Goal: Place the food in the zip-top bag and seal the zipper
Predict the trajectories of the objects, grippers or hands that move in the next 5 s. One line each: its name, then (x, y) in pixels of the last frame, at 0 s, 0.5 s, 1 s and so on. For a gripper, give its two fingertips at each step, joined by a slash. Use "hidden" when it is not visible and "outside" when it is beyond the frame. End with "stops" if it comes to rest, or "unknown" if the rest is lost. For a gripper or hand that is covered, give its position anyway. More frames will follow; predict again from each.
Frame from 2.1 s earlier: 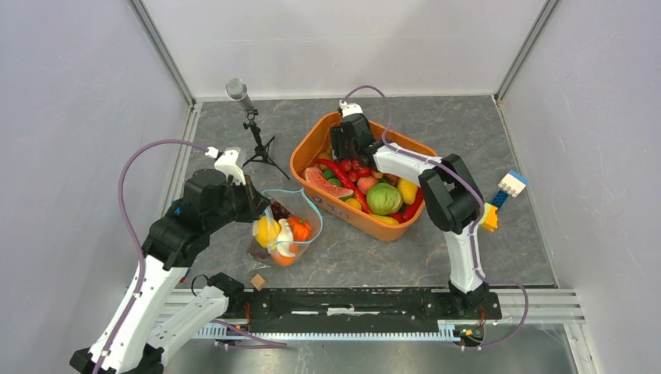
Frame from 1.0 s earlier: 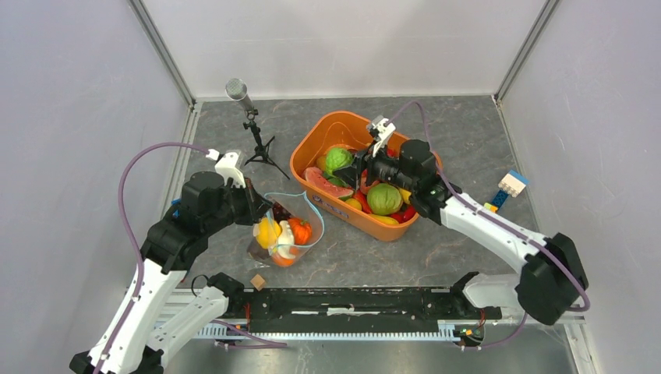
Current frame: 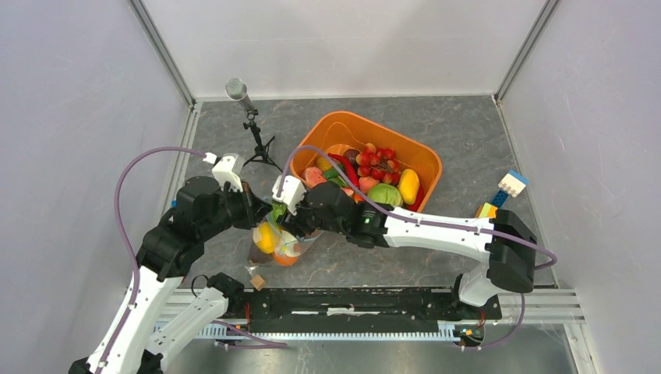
clear zip-top bag with blue zipper: (283, 235) (291, 233) (292, 232) (291, 232) (290, 232) (290, 232) (292, 233) (294, 234) (305, 228) (316, 216) (320, 210)
bumpy green round fruit: (284, 214) (314, 229) (312, 230) (310, 231) (309, 232) (310, 232) (313, 233) (316, 236) (319, 236) (324, 225) (328, 219)
orange bin of toy food: (366, 176) (366, 176) (366, 176) (370, 169) (374, 162) stops
robot's left gripper: (272, 206)/(272, 206) (272, 206)/(272, 206) (272, 206)/(272, 206) (269, 205)/(269, 205) (271, 206)/(271, 206) (273, 205)/(273, 205) (275, 206)/(275, 206) (283, 209)/(283, 209) (287, 209)/(288, 210) (267, 203)/(289, 215) (276, 209)/(295, 227)
robot's right gripper: (281, 225)/(291, 203) (290, 225)/(305, 193) (340, 198)/(354, 187) (335, 225)/(342, 215) (351, 212)/(365, 202) (325, 231)/(338, 218) (323, 221)/(328, 217) (315, 217)/(325, 209) (327, 208)/(327, 208) (340, 198)/(340, 198) (345, 186)/(345, 186)

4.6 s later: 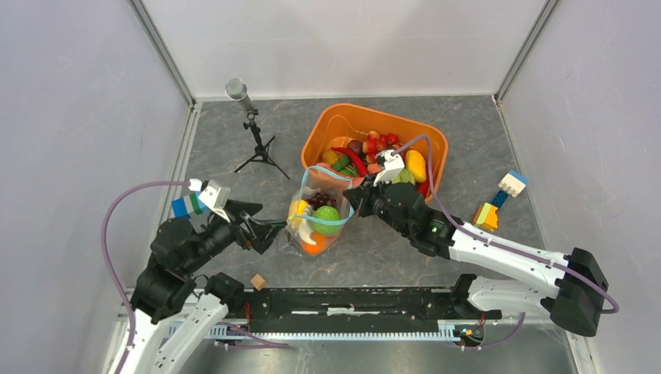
clear zip-top bag with blue zipper: (319, 212) (320, 210) (321, 210) (323, 209) (325, 206) (328, 209) (331, 214) (332, 220) (330, 222) stops
robot's left gripper: (264, 205)/(286, 219) (277, 208)/(295, 228) (284, 207)/(299, 224) (287, 208)/(301, 222) (298, 206)/(304, 213) (298, 209)/(298, 209) (292, 211)/(292, 211) (297, 216)/(297, 216) stops
robot's right gripper: (344, 191)/(344, 191) (345, 186)/(345, 186) (345, 183)/(345, 183) (347, 181)/(347, 181) (346, 181)/(346, 181) (346, 180)/(346, 180) (361, 187)/(361, 187) (370, 198)/(372, 197) (366, 180)/(386, 170) (376, 221)/(382, 192) (373, 222)/(374, 190)

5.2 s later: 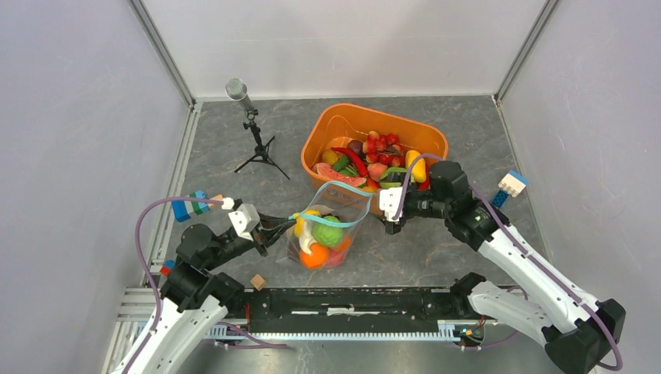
bumpy green round fruit: (327, 230) (327, 233) (327, 234) (331, 225) (333, 218) stops
robot's right gripper: (374, 215)/(375, 182) (367, 217)/(362, 190) (366, 209)/(363, 196) (373, 205)/(373, 205) (373, 208)/(375, 186) (345, 216)/(342, 180) (301, 230)/(296, 206) (295, 225)/(293, 215) (293, 221)/(293, 221) stops

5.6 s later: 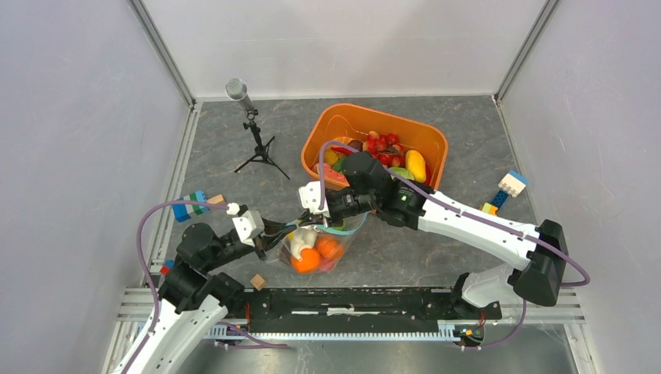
clear zip-top bag with blue zipper: (319, 237) (328, 240) (332, 241) (330, 241) (329, 237) (329, 236) (329, 236) (331, 235) (332, 225) (335, 236) (341, 251)
bumpy green round fruit: (334, 219) (341, 222) (344, 224) (344, 224) (345, 221) (345, 219) (345, 219) (346, 219) (346, 208) (343, 217) (354, 247)
robot's left gripper: (296, 224)/(296, 224) (293, 222)/(295, 226) (305, 225)/(305, 225) (291, 220)/(291, 220) (288, 219)/(288, 219) (287, 220)/(287, 220) (286, 220)/(286, 220) (286, 221)/(286, 221) (269, 197)/(291, 222) (233, 182)/(262, 188) (256, 187)/(282, 195)
robot's right gripper: (299, 220)/(299, 220) (313, 218)/(313, 218) (315, 219)/(315, 219) (324, 215)/(324, 215) (350, 208)/(350, 208) (365, 205)/(365, 205) (375, 202)/(375, 202) (377, 204)/(377, 204) (373, 188)/(373, 188) (356, 207)/(356, 207) (369, 241)/(370, 217)

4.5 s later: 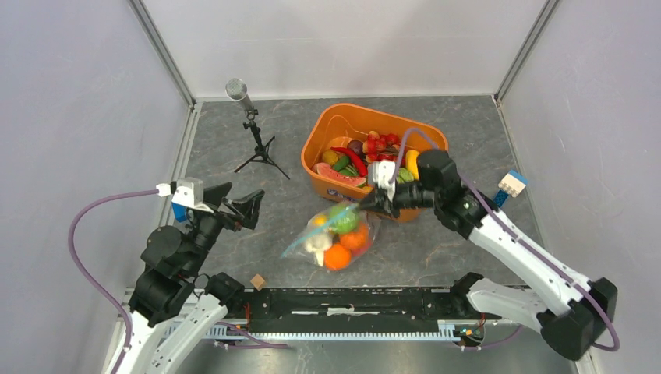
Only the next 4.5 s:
clear zip-top bag with blue zipper: (335, 237) (341, 251) (341, 243) (342, 234) (334, 222) (326, 215) stops
bumpy green round fruit: (343, 218) (354, 248) (356, 233) (359, 218) (352, 211) (342, 211) stops
robot's left gripper: (233, 182)/(262, 189) (255, 187)/(282, 194) (273, 198)/(297, 207) (274, 200)/(297, 208) (265, 198)/(290, 206) (256, 199)/(283, 202) (247, 190)/(276, 188) (211, 177)/(239, 165) (204, 191)/(230, 173) (205, 191)/(230, 173)
robot's right gripper: (356, 206)/(356, 206) (369, 241)/(370, 217) (360, 265)/(355, 244) (347, 286)/(347, 273) (327, 255)/(332, 240) (330, 262)/(330, 230) (379, 180)/(410, 164) (463, 154)/(497, 158) (456, 169)/(488, 173) (450, 171)/(481, 175)

